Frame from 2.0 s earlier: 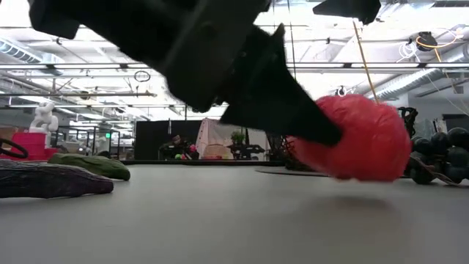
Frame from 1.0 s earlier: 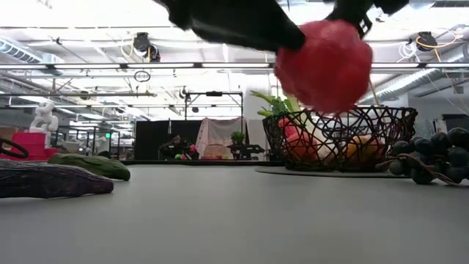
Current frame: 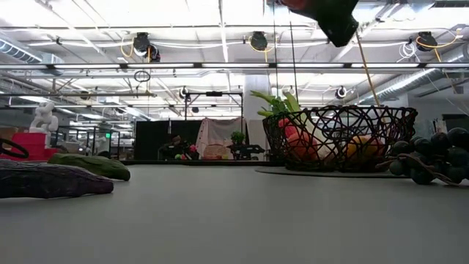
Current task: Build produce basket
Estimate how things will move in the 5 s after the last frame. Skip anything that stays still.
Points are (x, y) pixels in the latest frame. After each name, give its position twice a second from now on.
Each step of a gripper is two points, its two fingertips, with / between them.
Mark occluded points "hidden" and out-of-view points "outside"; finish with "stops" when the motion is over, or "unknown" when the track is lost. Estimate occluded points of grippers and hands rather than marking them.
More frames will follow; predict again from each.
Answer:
red bumpy fruit: (297, 1) (291, 1) hidden hidden hidden hidden hidden hidden hidden (316, 57) (319, 75)
robot's left gripper: outside outside outside outside outside outside outside outside outside outside (181, 18)/outside
robot's right gripper: outside/(291, 10) outside outside outside outside outside outside outside outside (314, 29)/(324, 31) (320, 78)/(331, 74)

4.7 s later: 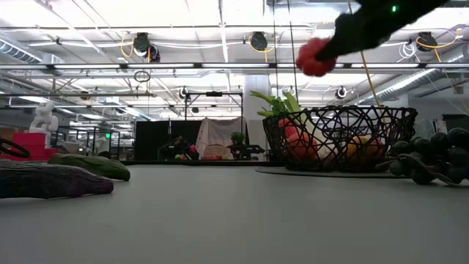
red bumpy fruit: (316, 57) (322, 87) (341, 137) (336, 142) stops
purple eggplant: (45, 180) (45, 180) (45, 180) (45, 180) (45, 180) (41, 178) (60, 104) (121, 119) (176, 171) (177, 183) (178, 174)
robot's left gripper: outside (183, 43)/(181, 23) (168, 64)/(155, 38) (114, 78)/(79, 57) (51, 142)/outside (17, 176)/outside (38, 135)/(17, 134) (117, 34)/(112, 33) (155, 62)/(149, 60) (165, 135)/(123, 141) (165, 190)/(135, 205)
robot's right gripper: (318, 57)/(329, 55) (322, 89)/(334, 85) (315, 71)/(331, 72) outside/(320, 16) (312, 4)/(318, 19) (312, 4)/(318, 19) (312, 4)/(318, 19) (312, 4)/(318, 19) (310, 7)/(316, 22) stops

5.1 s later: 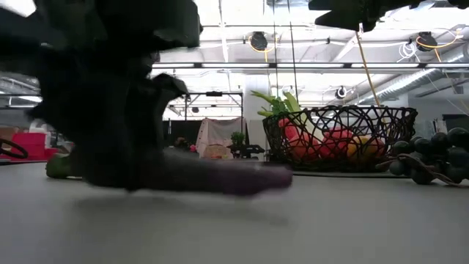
purple eggplant: (178, 172) (160, 2) hidden hidden (232, 2) (221, 4) (198, 7) (205, 6) (206, 9) (210, 18) (234, 17)
robot's left gripper: (162, 181)/(141, 191) (198, 10)/(185, 0) outside outside outside outside outside outside outside outside outside
robot's right gripper: (310, 7)/(316, 22) (310, 8)/(316, 23) (310, 11)/(316, 25) (310, 13)/(316, 26) (309, 11)/(316, 24) (309, 4)/(316, 19) outside/(315, 16) outside/(253, 1) outside outside outside

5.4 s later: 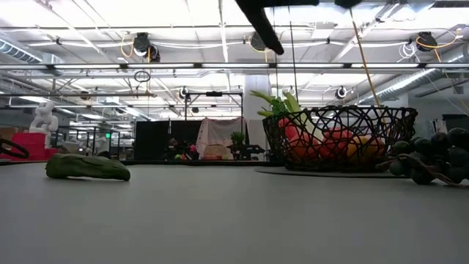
purple eggplant: (258, 18) (260, 14) (249, 20) (246, 38) (273, 84) (295, 116) (305, 127) stops
robot's left gripper: outside outside outside outside outside outside outside (118, 51)/(94, 39) (102, 124)/(82, 132) (100, 157)/(84, 163) (102, 161)/(92, 165)
robot's right gripper: (247, 4)/outside (253, 10)/(250, 2) (232, 4)/(236, 7) (235, 28)/(240, 33) (272, 92)/(279, 90) (281, 111)/(289, 110) (282, 65)/(294, 71) (300, 9)/(304, 25) stops

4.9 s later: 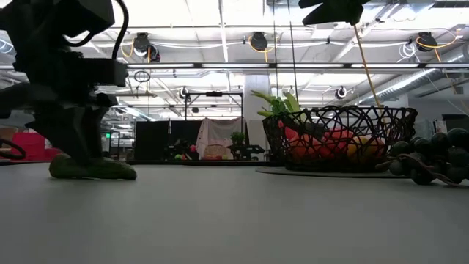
long green pepper: (92, 168) (94, 167) (95, 167) (96, 167) (120, 132) (159, 59) (167, 40) (190, 20) (203, 14) (210, 13) (208, 18)
robot's left gripper: (97, 162)/(86, 167) (106, 159)/(90, 166) (103, 159)/(87, 168) (95, 167)/(76, 177) (124, 138)/(111, 141) (167, 54)/(153, 63) (167, 46)/(151, 59) (186, 30)/(174, 42) (203, 28)/(202, 30) (211, 27)/(216, 13) (211, 27)/(210, 26)
robot's right gripper: (300, 7)/(304, 23) (300, 7)/(304, 23) (300, 7)/(304, 23) (300, 7)/(304, 23) (300, 7)/(304, 23) (300, 7)/(304, 23) (299, 8)/(304, 24) (294, 13)/(298, 29) outside/(289, 16) outside/(287, 10) outside/(266, 13)

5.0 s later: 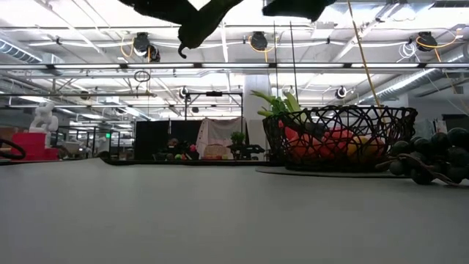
long green pepper: (208, 18) (210, 34) (210, 30) (209, 25) (234, 30) (307, 40) (338, 88) (337, 128) (336, 136) stops
robot's left gripper: (211, 27)/(210, 26) (202, 42)/(202, 47) (206, 38)/(205, 44) (207, 30)/(206, 37) outside/(192, 14) outside/(187, 4) (184, 0)/outside (184, 0)/(187, 0) (186, 2)/(189, 5) (192, 5)/(195, 7) (194, 3)/(198, 3)
robot's right gripper: outside/(266, 13) (236, 6)/(243, 18) (228, 11)/(235, 28) (230, 16)/(231, 20) (247, 14)/(248, 18) (316, 35)/(319, 35) (342, 81)/(345, 79) (337, 102)/(349, 96) (311, 39)/(317, 56) outside outside/(452, 50)

